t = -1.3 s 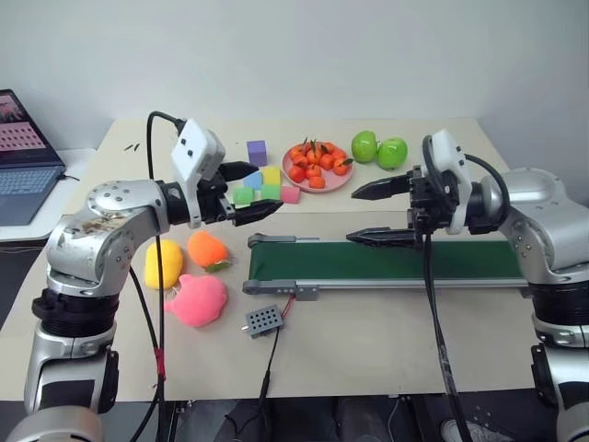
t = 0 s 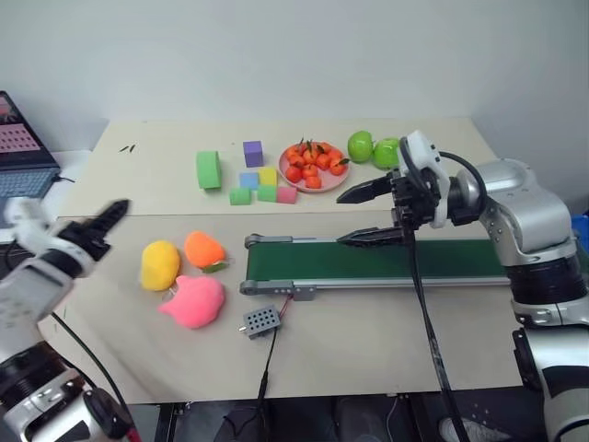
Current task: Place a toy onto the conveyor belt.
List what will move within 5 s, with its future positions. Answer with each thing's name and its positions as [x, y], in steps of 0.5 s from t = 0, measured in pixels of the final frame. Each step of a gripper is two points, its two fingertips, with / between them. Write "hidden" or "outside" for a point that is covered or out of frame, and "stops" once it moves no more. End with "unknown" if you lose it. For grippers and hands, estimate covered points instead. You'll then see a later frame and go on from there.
pink plush toy: [195, 300] [195, 300] [195, 300] [195, 300] [200, 273] [205, 245] [220, 198] [240, 183] [266, 232] [287, 252] [316, 262]
left gripper: [123, 203]/[129, 200] [107, 300]/[95, 276] [145, 328]/[135, 304] [179, 327]/[175, 303] [188, 294]/[187, 278] [197, 262]/[198, 253] [211, 207]/[216, 208] [226, 182]/[225, 197] [256, 228]/[251, 242] [277, 235]/[271, 262] [285, 223]/[280, 264]
right gripper: [336, 201]/[336, 240] [334, 205]/[334, 243] [335, 197]/[336, 239] [341, 192]/[341, 235] [341, 190]/[341, 233] [342, 189]/[341, 232] [339, 188]/[338, 232] [338, 192]/[336, 235] [342, 192]/[339, 235] stops

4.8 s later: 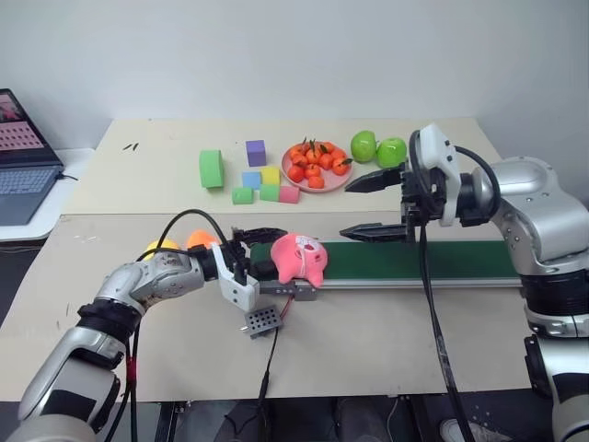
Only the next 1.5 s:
pink plush toy: [299, 259] [347, 261] [400, 259] [452, 258]
left gripper: [288, 232]/[281, 268] [282, 216]/[282, 256] [276, 204]/[286, 243] [271, 192]/[289, 230]
right gripper: [344, 190]/[339, 233] [350, 188]/[344, 231] [357, 186]/[350, 228] [364, 184]/[356, 226]

